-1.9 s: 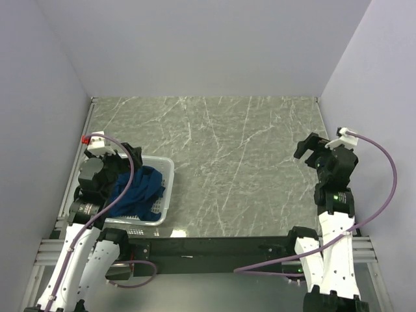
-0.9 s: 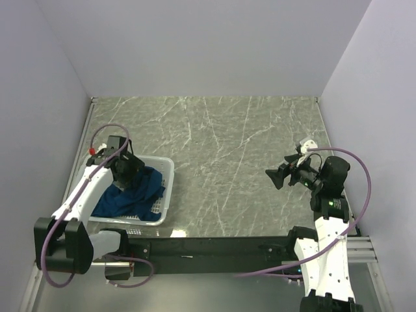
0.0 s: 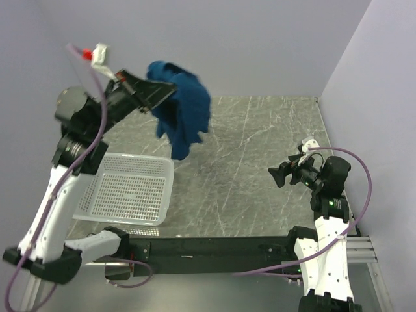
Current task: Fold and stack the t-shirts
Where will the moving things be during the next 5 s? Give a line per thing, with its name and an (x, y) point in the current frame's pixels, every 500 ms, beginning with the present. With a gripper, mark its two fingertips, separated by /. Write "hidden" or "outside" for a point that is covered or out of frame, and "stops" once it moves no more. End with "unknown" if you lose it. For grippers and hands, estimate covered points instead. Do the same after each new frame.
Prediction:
blue printed t-shirt: (181, 107) (223, 148) (212, 160) (211, 178) (211, 178) (211, 178) (211, 178) (211, 178) (211, 178) (211, 178) (214, 176)
white plastic basket: (125, 189) (125, 189) (125, 189) (125, 189) (124, 183) (115, 151) (108, 122) (106, 111) stops
robot's left gripper: (172, 87)/(172, 87) (210, 109)/(210, 109) (207, 135)/(221, 132) (139, 163)/(148, 145) (137, 161)/(143, 144) (143, 155)/(145, 154) (141, 127)/(143, 127) (132, 115)/(139, 115) (113, 109)/(137, 106) (143, 160)/(160, 162) (144, 161)/(161, 162)
robot's right gripper: (269, 169)/(287, 157) (270, 168)/(289, 156) (270, 168)/(289, 156) (271, 167)/(290, 157) (271, 167)/(290, 157) (271, 167)/(291, 156) (271, 167)/(291, 156) (271, 167)/(290, 157) (255, 185)/(267, 166) (230, 183)/(237, 170) (233, 177)/(233, 177)

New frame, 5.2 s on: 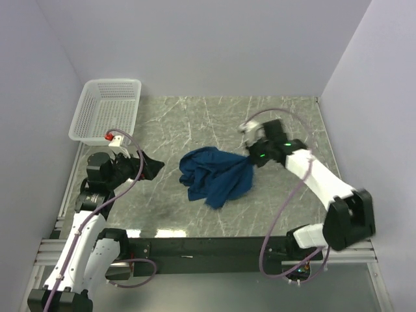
blue printed t-shirt: (216, 175) (240, 171) (240, 171) (240, 171) (230, 169) (226, 173) (224, 184) (228, 189) stops
robot's left gripper: (147, 162)/(163, 163) (175, 176)/(189, 175) (189, 164)/(204, 163) (194, 163)/(194, 163) (191, 140)/(191, 140) (173, 138)/(173, 138) (168, 171)/(168, 171) (172, 208)/(175, 207) (174, 202)/(184, 199) (197, 191)/(208, 192) (203, 193)/(203, 193)
robot's right gripper: (250, 161)/(250, 161) (291, 160)/(291, 160) (286, 160)/(286, 160) (284, 160)/(284, 160) (285, 157)/(285, 157) (291, 155)/(291, 155) (284, 201)/(290, 192) (253, 193)/(257, 180) (243, 184)/(247, 173) (269, 187)/(275, 178) (271, 189)/(271, 188)

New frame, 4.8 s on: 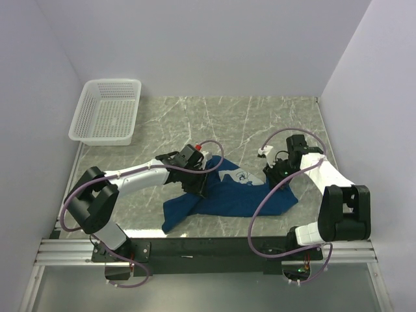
blue printed t-shirt: (228, 190) (227, 189) (235, 106) (235, 106) (219, 159) (214, 196) (220, 201) (220, 201) (220, 201) (220, 201) (221, 188)
robot's left gripper: (200, 195)/(206, 196) (206, 185)/(206, 185) (195, 54)/(195, 54) (174, 106)/(174, 106) (190, 189)/(190, 189) (205, 225)/(209, 228) (203, 169)/(216, 174) (212, 180)/(225, 186) (216, 181)/(218, 182) (216, 172)/(216, 172) (184, 132)/(184, 132)
robot's right gripper: (270, 189)/(273, 183) (271, 182)/(271, 182) (305, 48)/(305, 48) (298, 127)/(298, 127) (272, 192)/(272, 192) (278, 198)/(279, 193) (275, 193)/(283, 181) (279, 187)/(291, 181) (281, 187)/(292, 182) (287, 191)/(296, 189) (287, 146)/(287, 146)

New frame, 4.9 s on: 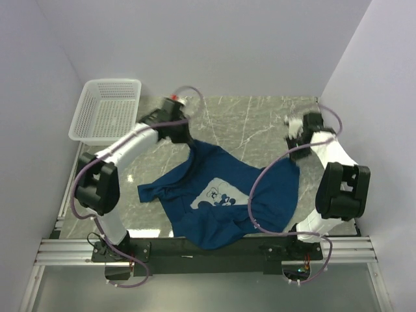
blue printed t-shirt: (223, 195) (205, 139) (205, 146) (205, 146) (205, 146) (205, 146) (206, 146) (213, 152) (219, 157) (220, 157) (223, 162)
robot's left gripper: (192, 142)/(192, 142) (149, 90)/(159, 81) (142, 114)/(156, 106) (146, 185)/(156, 172) (153, 170)/(153, 170) (150, 177)/(155, 171) (151, 178)/(153, 177) (156, 181)/(157, 180) (152, 186)/(160, 176) (147, 164)/(156, 156) (151, 164)/(151, 164)
robot's right gripper: (290, 161)/(290, 161) (275, 91)/(293, 86) (246, 183)/(251, 167) (228, 189)/(234, 175) (250, 179)/(250, 179) (242, 205)/(244, 189) (220, 191)/(222, 186) (279, 211)/(279, 201) (270, 181)/(279, 168) (281, 165)/(293, 165) (282, 170)/(282, 170)

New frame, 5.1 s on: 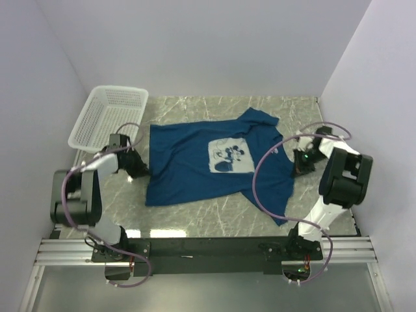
blue printed t-shirt: (224, 164) (240, 183) (240, 183) (240, 183) (240, 183) (240, 183) (241, 182) (243, 179) stops
white plastic basket: (109, 120) (112, 133) (112, 133) (97, 125) stops
robot's left gripper: (152, 173)/(152, 173) (152, 195)/(159, 187) (162, 151)/(167, 148) (146, 142)/(153, 140) (152, 132)/(161, 130) (146, 157)/(155, 156) (144, 155)/(154, 154) (155, 164)/(162, 161) (165, 154)/(172, 152) stops
robot's right gripper: (292, 177)/(292, 177) (309, 206)/(323, 204) (294, 191)/(306, 185) (286, 173)/(302, 165) (283, 132)/(297, 134) (286, 141)/(296, 143) (291, 139)/(291, 139) (287, 109)/(287, 109) (285, 109)/(285, 109) (280, 122)/(280, 122) (282, 116)/(282, 116)

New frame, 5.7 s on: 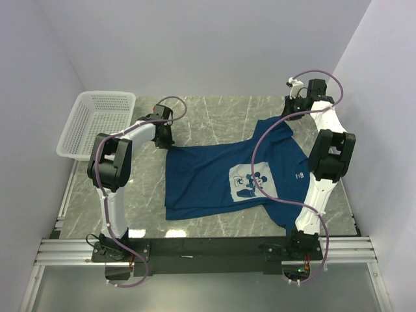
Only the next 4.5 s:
blue printed t-shirt: (244, 177) (243, 176) (238, 172) (234, 150) (235, 127) (235, 162) (226, 181) (221, 173) (217, 164) (217, 164)
robot's left gripper: (170, 148)/(170, 148) (169, 141)/(169, 141) (167, 132)/(167, 132) (145, 99)/(145, 99) (67, 73)/(67, 73) (125, 92)/(125, 92) (165, 124)/(165, 124) (165, 112)/(165, 112) (161, 107)/(161, 107) (158, 114)/(158, 114)
robot's right gripper: (281, 117)/(281, 117) (281, 117)/(281, 117) (282, 114)/(282, 114) (306, 76)/(306, 76) (381, 48)/(381, 48) (347, 46)/(347, 46) (278, 110)/(278, 110) (273, 99)/(273, 99) (277, 94)/(277, 94) (278, 111)/(278, 111)

